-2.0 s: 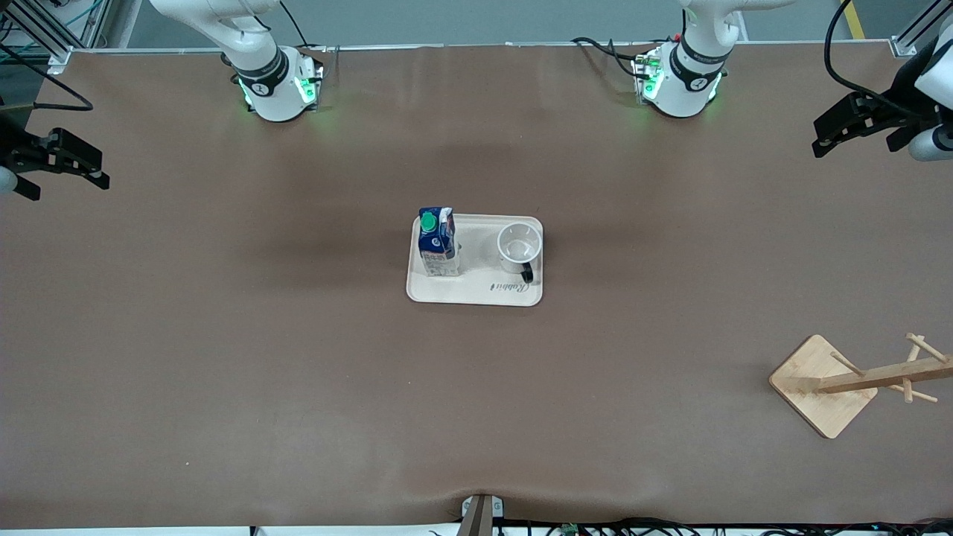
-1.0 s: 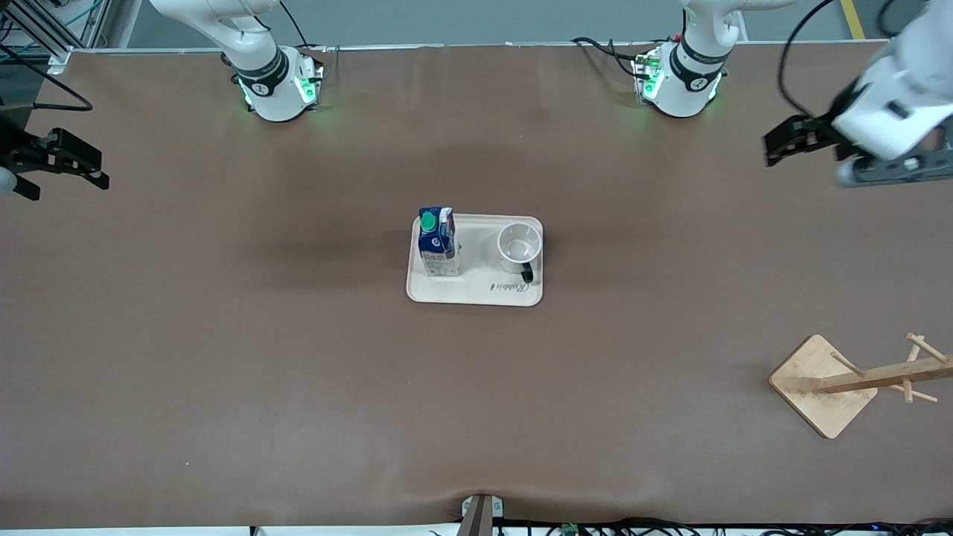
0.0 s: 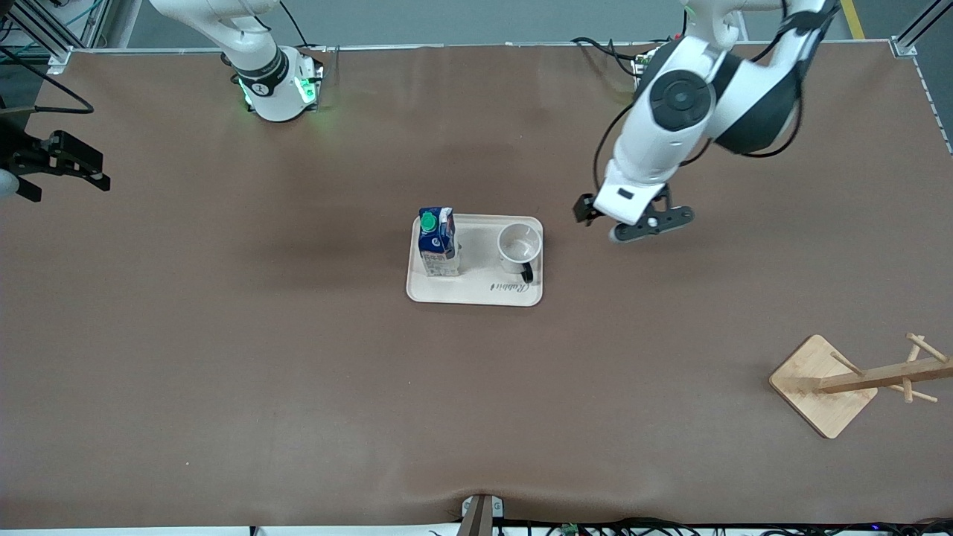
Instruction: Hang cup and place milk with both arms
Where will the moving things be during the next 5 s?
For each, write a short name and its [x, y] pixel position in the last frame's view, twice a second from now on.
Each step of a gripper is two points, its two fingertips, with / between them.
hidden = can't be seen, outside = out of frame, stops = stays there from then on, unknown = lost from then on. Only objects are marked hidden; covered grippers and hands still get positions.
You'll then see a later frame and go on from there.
white smiley cup with black handle: [518, 247] [518, 247] [518, 247] [516, 257] [514, 266] [570, 278] [668, 276] [758, 277] [823, 282] [862, 288] [889, 294]
robot's left gripper: [589, 220]/[634, 208] [534, 231]/[573, 215] [524, 243]/[557, 226] [524, 243]/[540, 234] [529, 255]/[531, 253] [587, 265]/[590, 264] [696, 268]/[700, 267] [795, 273]/[800, 273] [852, 280]/[856, 280] [903, 285]/[907, 286] [925, 296]/[930, 297]
robot's right gripper: [42, 195]/[106, 185] [43, 196]/[106, 186] [43, 196]/[106, 186] [43, 196]/[107, 186] [43, 196]/[107, 186] [46, 197]/[109, 187] [77, 217]/[135, 206] [130, 208]/[177, 196] [145, 214]/[187, 202] [244, 246]/[289, 239] [356, 232]/[402, 230]

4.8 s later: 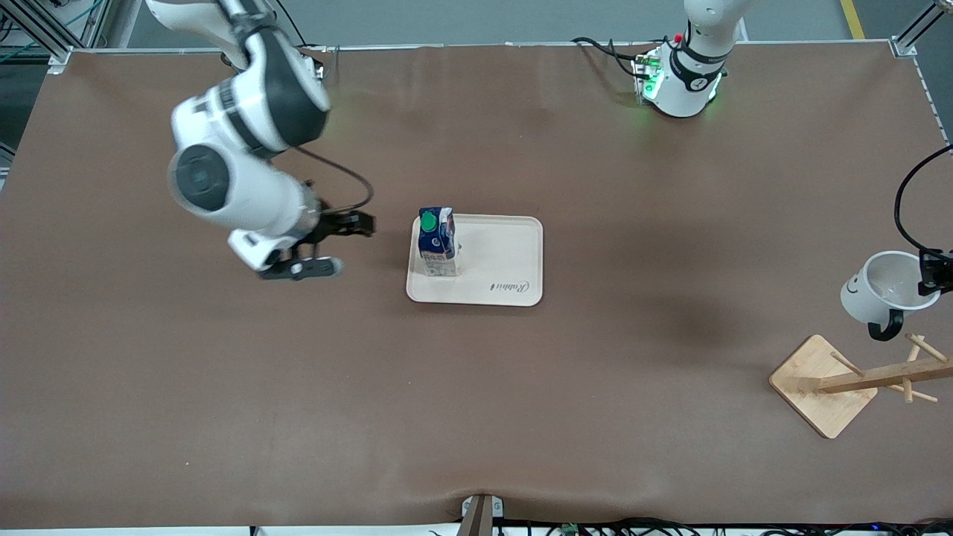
blue and white milk carton: [438, 241] [438, 241] [437, 242] [437, 243] [408, 246] [324, 256] [222, 267] [179, 260] [178, 257] [185, 254] [188, 256]
white smiley cup with black handle: [886, 290] [893, 300] [900, 306] [908, 309] [914, 316] [910, 336] [891, 367] [888, 360] [890, 352] stops
robot's left gripper: [923, 291]/[928, 291] [929, 302]/[934, 303] [941, 305]/[946, 306] [947, 308]/[952, 309] outside outside [931, 320]/outside [899, 308]/outside [887, 293]/[949, 294] [887, 278]/[950, 278] [879, 278]/[942, 279]
robot's right gripper: [322, 235]/[368, 232] [389, 232]/[433, 232] [406, 230]/[450, 230] [414, 228]/[453, 229] [397, 233]/[420, 235] [300, 241]/[324, 245] [163, 258]/[187, 261] [128, 248]/[149, 252] [143, 253]/[164, 254] [131, 254]/[172, 256] [117, 246]/[161, 247]

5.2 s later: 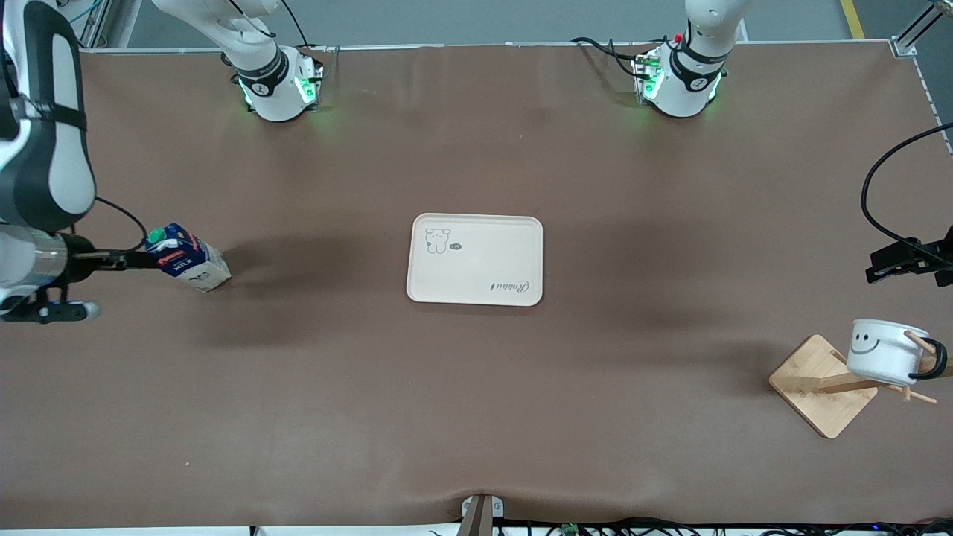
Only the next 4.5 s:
robot's left gripper: [872, 277]/[935, 280] [858, 262]/[924, 266] [854, 255]/[920, 259] [844, 224]/[913, 228] [819, 181]/[890, 186] [820, 152]/[891, 156] [815, 139]/[884, 144] stops
robot's right gripper: [103, 262]/[152, 261] [25, 273]/[93, 269] [23, 198]/[88, 194] [42, 191]/[102, 186] [44, 191]/[104, 185] [44, 190]/[105, 184] [41, 188]/[102, 183] [40, 189]/[102, 182] [29, 189]/[91, 180] [28, 189]/[90, 180]

